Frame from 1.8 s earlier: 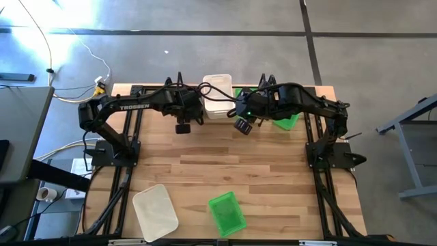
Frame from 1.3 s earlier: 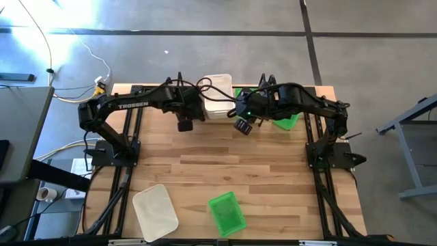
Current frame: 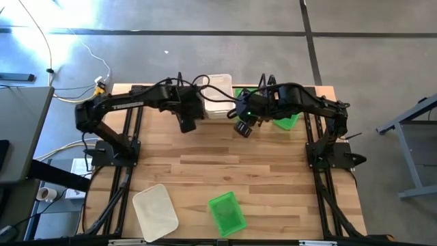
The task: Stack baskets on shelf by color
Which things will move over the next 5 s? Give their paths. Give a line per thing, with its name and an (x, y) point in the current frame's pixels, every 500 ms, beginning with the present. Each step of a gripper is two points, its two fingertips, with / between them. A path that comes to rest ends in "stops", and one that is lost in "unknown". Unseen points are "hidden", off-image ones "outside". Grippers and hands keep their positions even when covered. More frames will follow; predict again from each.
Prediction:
green plastic basket: (287, 113) (287, 113) (287, 113) (287, 113) (287, 113) (287, 113) (287, 113) (287, 113) (287, 113) (288, 114) (291, 100)
robot's left gripper: (190, 110)/(191, 116) (188, 137)/(189, 143) (183, 158)/(182, 164) (176, 172)/(175, 179) (178, 168)/(177, 175) (185, 150)/(186, 156) (187, 134)/(189, 139) (186, 128)/(189, 133) stops
robot's right gripper: (241, 114)/(244, 110) (242, 140)/(244, 135) (250, 168)/(253, 163) (263, 169)/(266, 165) (279, 151)/(282, 147) (283, 132)/(286, 128) (282, 128)/(286, 123) (284, 129)/(288, 125) (282, 130)/(286, 126) (284, 128)/(285, 128) (286, 117)/(286, 117)

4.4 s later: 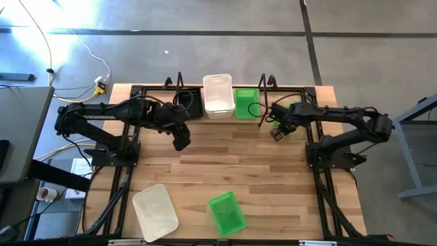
green plastic basket: (287, 115) (290, 107) (294, 75) (267, 59) (249, 87) (247, 97) stops
robot's left gripper: (187, 127)/(189, 132) (187, 127)/(189, 132) (187, 127)/(189, 132) (187, 127)/(189, 132) (186, 127)/(189, 132) (186, 127)/(189, 132) (186, 127)/(189, 132) (186, 127)/(189, 132) (187, 128)/(189, 134) (185, 148)/(187, 153) (172, 179)/(174, 184)
robot's right gripper: (284, 129)/(284, 129) (285, 121)/(285, 121) (286, 92)/(286, 92) (267, 80)/(267, 80) (255, 103)/(255, 103) (253, 111)/(253, 111) (254, 110)/(254, 110) (254, 109)/(254, 106) (251, 111)/(252, 107) (251, 116)/(252, 113) (246, 127)/(248, 125)

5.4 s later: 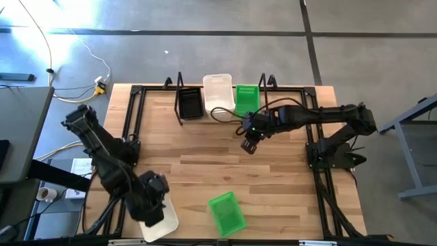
white plastic basket: (156, 213) (156, 213) (156, 213) (155, 210) (159, 204) (175, 178) (186, 133) (194, 90) (200, 65) (202, 52) (209, 66)
robot's left gripper: (164, 200)/(165, 207) (164, 218)/(165, 227) (166, 226)/(168, 237) (165, 228)/(167, 237) (169, 229)/(169, 230) (182, 205)/(182, 205) (197, 158)/(197, 158) (204, 115)/(204, 115) (211, 89)/(211, 89) (211, 75)/(211, 75) (217, 89)/(217, 89)
robot's right gripper: (245, 136)/(247, 134) (245, 143)/(247, 140) (246, 145)/(248, 142) (247, 145)/(248, 142) (248, 145)/(250, 142) (251, 140)/(253, 137) (257, 125)/(259, 122) (259, 114)/(261, 112) stops

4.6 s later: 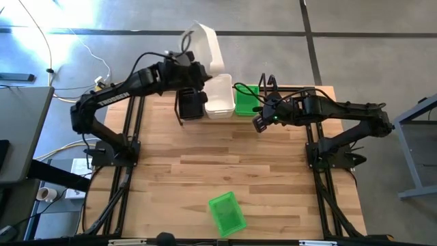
white plastic basket: (203, 51) (210, 70) (214, 80) (214, 83) (214, 84) (215, 87) (216, 89) (216, 88) (216, 88) (215, 83) (214, 82)
robot's left gripper: (212, 77)/(212, 77) (217, 92)/(217, 92) (218, 103)/(218, 103) (217, 105)/(217, 105) (217, 105)/(217, 106) (217, 104)/(217, 107) (218, 98)/(219, 104) (218, 99)/(218, 105) (219, 102)/(219, 106) (219, 102)/(219, 102) (218, 101)/(218, 101)

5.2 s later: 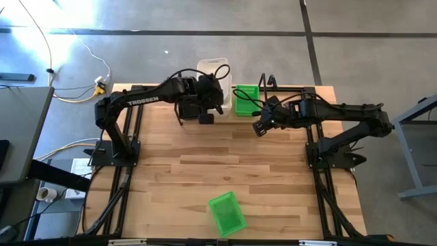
robot's left gripper: (216, 102)/(216, 102) (217, 104)/(217, 104) (217, 103)/(217, 103) (217, 102)/(217, 104) (218, 99)/(218, 102) (215, 83)/(216, 87) (187, 80)/(188, 83) (178, 78)/(180, 81) (179, 89)/(181, 92) (182, 90)/(183, 93) (183, 90)/(185, 93)
robot's right gripper: (261, 119)/(263, 117) (261, 119)/(263, 117) (261, 119)/(263, 117) (261, 119)/(263, 117) (260, 120)/(263, 119) (253, 117)/(256, 115) (237, 87)/(239, 86) (234, 66)/(237, 65) (231, 74)/(234, 73) (225, 81)/(231, 80) (228, 86)/(234, 86)

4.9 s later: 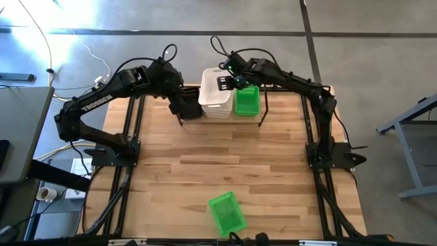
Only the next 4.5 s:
green plastic basket: (227, 214) (227, 214) (227, 214) (227, 214) (227, 214) (227, 214) (227, 214) (227, 214) (227, 203) (227, 192)
robot's left gripper: (182, 91)/(184, 94) (183, 89)/(185, 92) (184, 89)/(185, 92) (181, 98)/(182, 101) (181, 106)/(182, 109) (182, 113)/(183, 117) (181, 128)/(182, 131) stops
robot's right gripper: (228, 85)/(233, 85) (232, 85)/(235, 85) (236, 85)/(237, 85) (235, 116)/(235, 116) (236, 168)/(236, 168) (239, 199)/(239, 199) (239, 225)/(238, 219) (235, 235)/(233, 229) (236, 234)/(235, 231) (236, 219)/(236, 218)

